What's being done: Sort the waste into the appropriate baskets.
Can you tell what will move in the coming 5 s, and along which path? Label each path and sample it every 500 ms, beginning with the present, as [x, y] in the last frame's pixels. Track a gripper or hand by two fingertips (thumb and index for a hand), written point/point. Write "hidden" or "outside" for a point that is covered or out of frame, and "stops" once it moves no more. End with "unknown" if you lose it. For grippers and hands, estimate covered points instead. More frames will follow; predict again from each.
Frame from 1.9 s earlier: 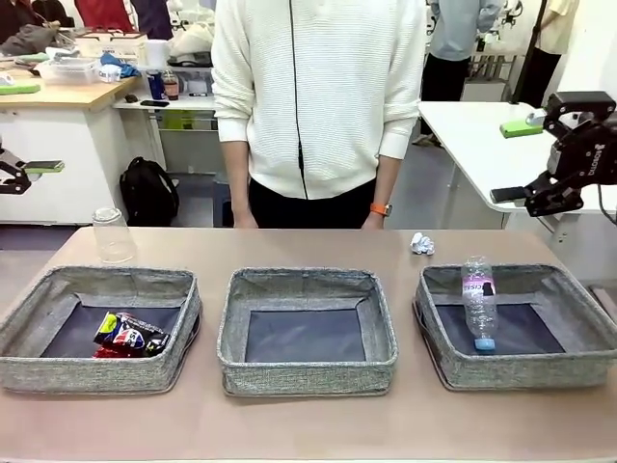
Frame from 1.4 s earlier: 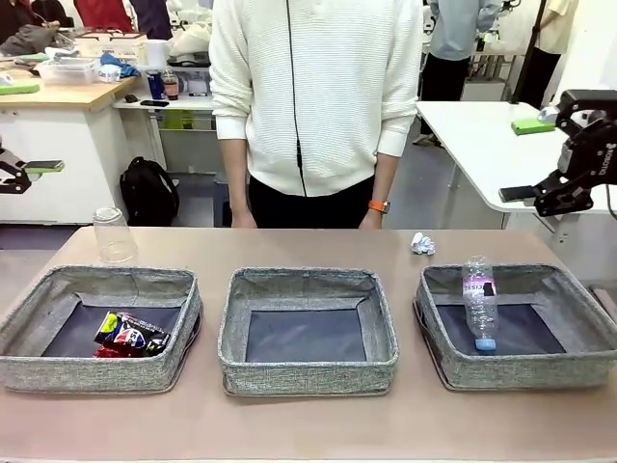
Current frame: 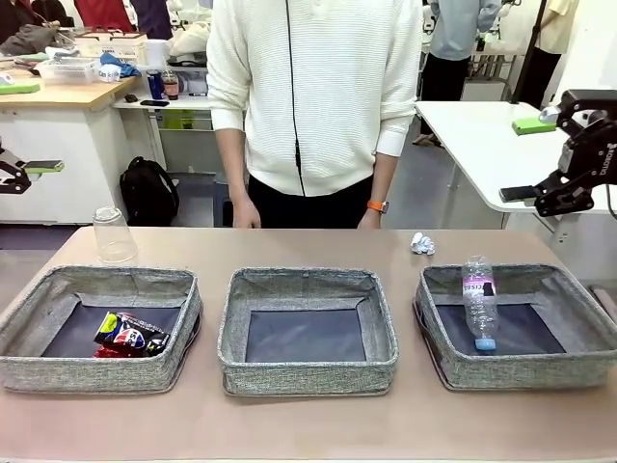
hand on the left: [257, 227]/[251, 241] [192, 188]/[170, 191] [184, 196]/[146, 199] [180, 199]/[137, 202] [180, 200]/[138, 203] [179, 201]/[136, 204] [181, 202]/[138, 205] [183, 202]/[140, 207] [185, 203]/[142, 208] stops
robot's left gripper: [37, 92]/[60, 163] [37, 92]/[60, 163] [37, 92]/[60, 163] [37, 92]/[60, 163] [15, 72]/[39, 116] [20, 76]/[43, 117] [80, 154]/[82, 149] [73, 177]/[67, 148] [86, 183]/[83, 159] [77, 219]/[86, 195] [82, 227]/[85, 204]

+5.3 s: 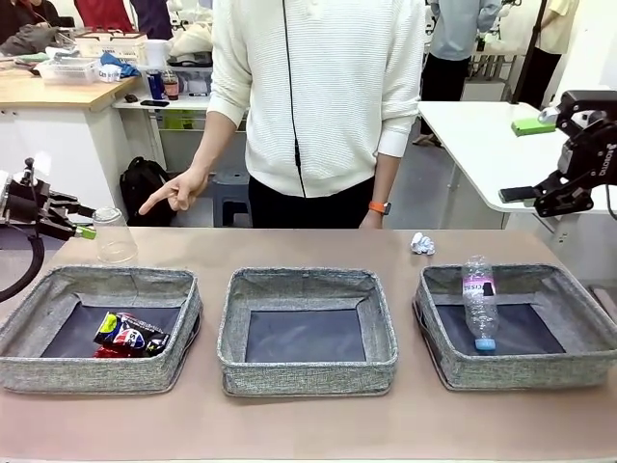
clear plastic cup: [114, 235] [114, 235] [115, 236] [116, 236] [115, 232] [104, 213] [72, 194] [37, 181] [39, 192] [46, 187] [54, 178]
hand on the left: [181, 206]/[141, 212] [181, 206]/[141, 213] [182, 206]/[142, 213] [181, 207]/[141, 213] [180, 207]/[143, 214] [185, 206]/[161, 215] [200, 217]/[185, 229] [218, 233]/[209, 247] [222, 233]/[214, 247] [231, 233]/[224, 248] [242, 235]/[234, 248]
hand on the right: [360, 234]/[366, 249] [359, 234]/[366, 249] [358, 234]/[365, 249] [357, 233]/[364, 248] [355, 233]/[362, 248] [352, 233]/[359, 248] [342, 233]/[349, 247] [330, 231]/[337, 246] [332, 231]/[339, 245] [340, 232]/[347, 246] [349, 233]/[356, 248]
robot's left gripper: [92, 233]/[94, 212] [113, 236]/[117, 216] [116, 237]/[121, 218] [120, 235]/[123, 221] [124, 230]/[125, 225] [119, 217]/[119, 216] [67, 176]/[67, 175] [55, 181]/[55, 180] [49, 189]/[49, 188] [59, 195]/[58, 194] [59, 195]/[58, 194]

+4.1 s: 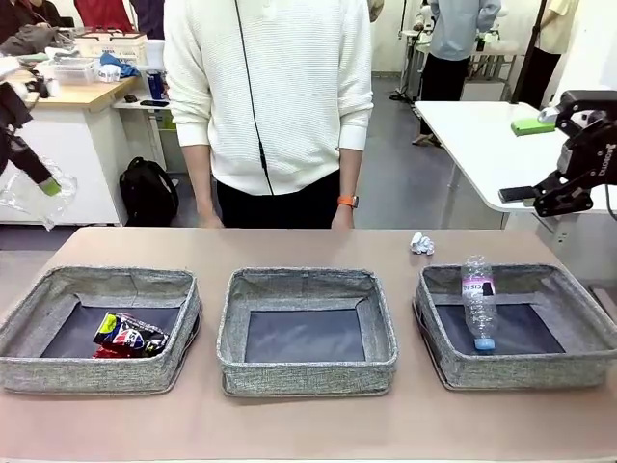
clear plastic cup: [40, 194] [48, 185] [56, 176] [64, 168] [129, 144] [213, 110] [224, 83] [242, 71] [254, 67] stops
hand on the left: [223, 232]/[215, 247] [233, 234]/[226, 248] [244, 235]/[237, 249] [255, 236]/[247, 249] [260, 236]/[252, 250] stops
hand on the right: [333, 231]/[339, 245] [342, 232]/[349, 246] [351, 233]/[358, 248] [361, 235]/[367, 249] [363, 235]/[370, 250] [361, 235]/[368, 249] [358, 232]/[365, 246] [357, 231]/[364, 245] [357, 231]/[364, 245] [357, 222]/[361, 236] [358, 207]/[358, 221]
robot's left gripper: [57, 194]/[56, 193] [59, 195]/[58, 194] [60, 195]/[60, 195] [68, 189]/[67, 189] [155, 129]/[152, 131] [257, 114]/[252, 116] [259, 86]/[254, 88] [281, 81]/[276, 83] [297, 73]/[292, 76] stops

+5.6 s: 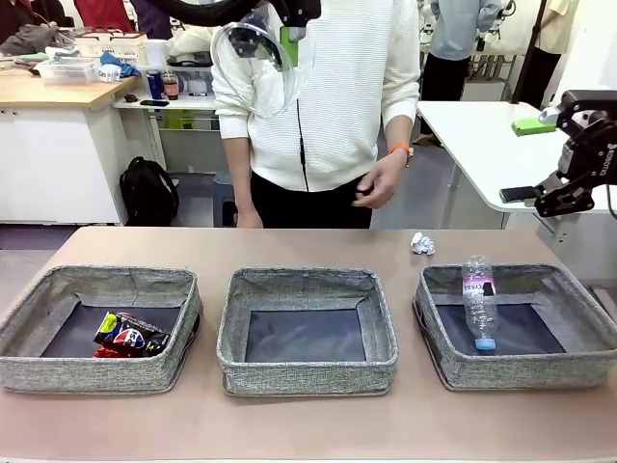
clear plastic cup: [255, 67] [255, 67] [255, 67] [270, 75] [337, 112] [469, 183] [507, 240] [518, 266] [516, 285] [564, 314] [528, 316]
hand on the right: [359, 189]/[354, 204] [412, 204]/[447, 222] [429, 210]/[473, 230] [434, 212]/[478, 232] [432, 213]/[475, 233] [434, 214]/[478, 234] [434, 213]/[477, 234] [434, 213]/[477, 233] [433, 212]/[475, 232] [430, 212]/[470, 231] [428, 210]/[466, 229]
robot's left gripper: [296, 72]/[290, 75] [296, 72]/[290, 75] [296, 72]/[290, 75] [296, 72]/[291, 75] [364, 108]/[358, 111] [487, 164]/[481, 166] [528, 232]/[523, 233] [534, 257]/[528, 258] [558, 241]/[506, 249] [560, 236]/[504, 245] [561, 228]/[498, 241]
robot's right gripper: [502, 194]/[512, 131] [502, 194]/[512, 131] [502, 194]/[512, 131] [502, 194]/[512, 131] [607, 208]/outside outside outside stops

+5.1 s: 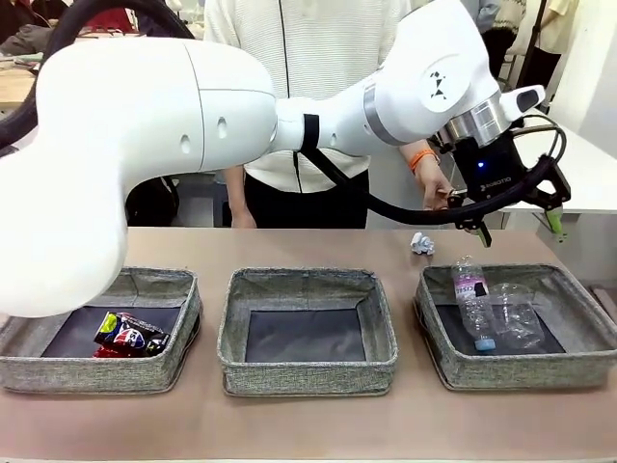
hand on the left: [255, 235]/[247, 249] [248, 234]/[240, 248] [235, 232]/[227, 246] [227, 231]/[219, 244] [231, 232]/[223, 245] [242, 233]/[234, 247] stops
hand on the right: [428, 209]/[466, 229] [366, 193]/[364, 204] [352, 219]/[357, 232] [345, 230]/[353, 244] [348, 231]/[355, 245] [352, 232]/[359, 247] [357, 230]/[366, 242] [358, 229]/[367, 239] [353, 230]/[362, 241] [352, 231]/[361, 242] [366, 203]/[385, 217]
robot's left gripper: [559, 227]/[497, 240] [493, 219]/[432, 226] [352, 149]/[299, 164] [253, 135]/[224, 185] [190, 91]/[196, 163] [197, 91]/[202, 164] [197, 92]/[201, 163] [154, 100]/[162, 171] [125, 104]/[136, 175] [133, 106]/[143, 176] [133, 106]/[142, 176]
robot's right gripper: outside outside outside [502, 211]/[506, 148] [457, 161]/[472, 96] [454, 165]/[468, 100] stops

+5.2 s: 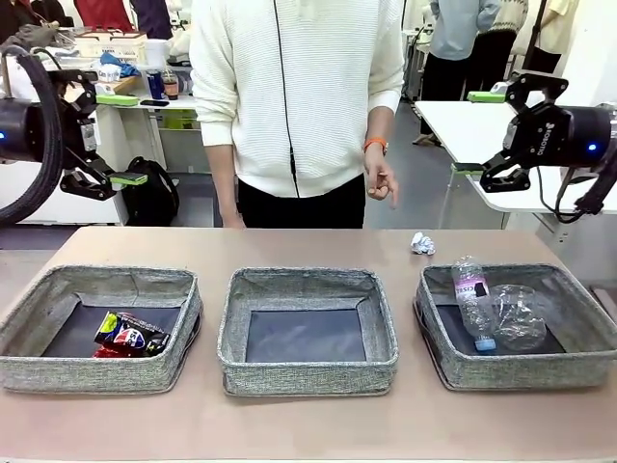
hand on the right: [371, 192]/[394, 207] [376, 194]/[412, 212] [377, 194]/[412, 212] [376, 194]/[411, 212] [375, 193]/[408, 212] stops
robot's right gripper: [453, 165]/[468, 100] [453, 165]/[468, 100] [453, 167]/[465, 104] [451, 184]/[427, 155] [465, 183]/[435, 162] [469, 211]/[434, 201] [462, 224]/[429, 219] [445, 232]/[414, 230] [435, 236]/[406, 234] [425, 241]/[416, 241] [429, 249]/[425, 249]

